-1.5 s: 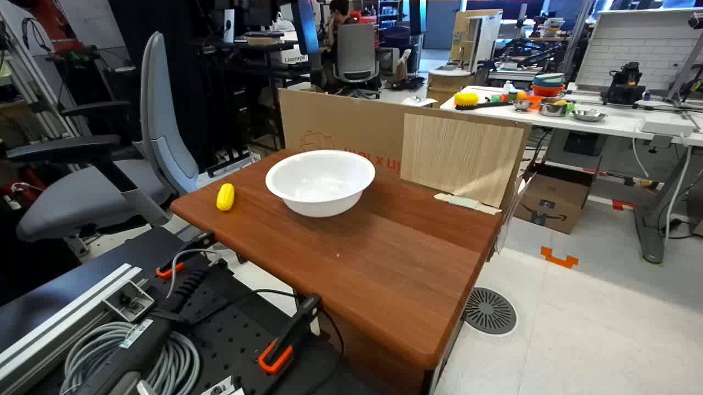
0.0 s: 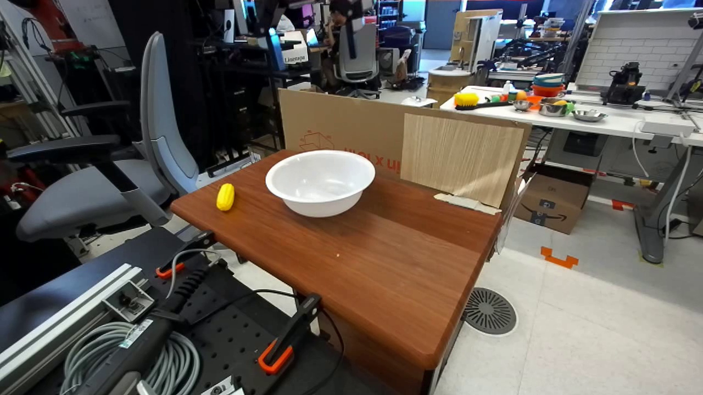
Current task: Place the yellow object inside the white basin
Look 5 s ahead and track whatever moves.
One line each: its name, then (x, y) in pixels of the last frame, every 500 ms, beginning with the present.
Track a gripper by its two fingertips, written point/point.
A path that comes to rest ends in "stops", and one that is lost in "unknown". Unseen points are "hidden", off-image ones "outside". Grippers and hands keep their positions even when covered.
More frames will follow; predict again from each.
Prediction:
yellow toy corn: (225, 196) (225, 196) (225, 196) (225, 196) (225, 196) (225, 196) (225, 196) (229, 196) (235, 197) (241, 193) (258, 155)
gripper: (354, 57)/(285, 69) (293, 110)/(237, 121) (259, 134)/(209, 146) (251, 147)/(204, 157) (243, 158)/(197, 166) (253, 167)/(211, 175) (266, 169)/(228, 178) (261, 178)/(223, 186) (262, 203)/(224, 209) (256, 195)/(241, 198) (243, 159)/(230, 161)

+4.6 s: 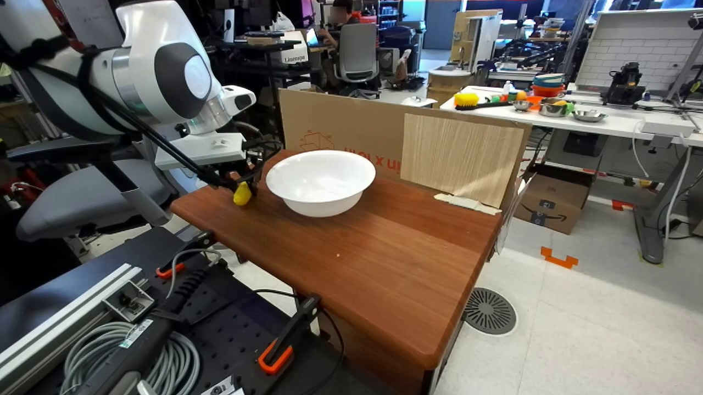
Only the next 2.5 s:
yellow toy corn: (243, 192) (261, 146) (280, 100) (334, 117) (325, 156) (323, 189)
gripper: (254, 192)/(241, 194) (242, 147)/(228, 149) (290, 100)/(277, 102) (357, 118)/(343, 119) (334, 155)/(321, 156) (336, 176)/(315, 176)

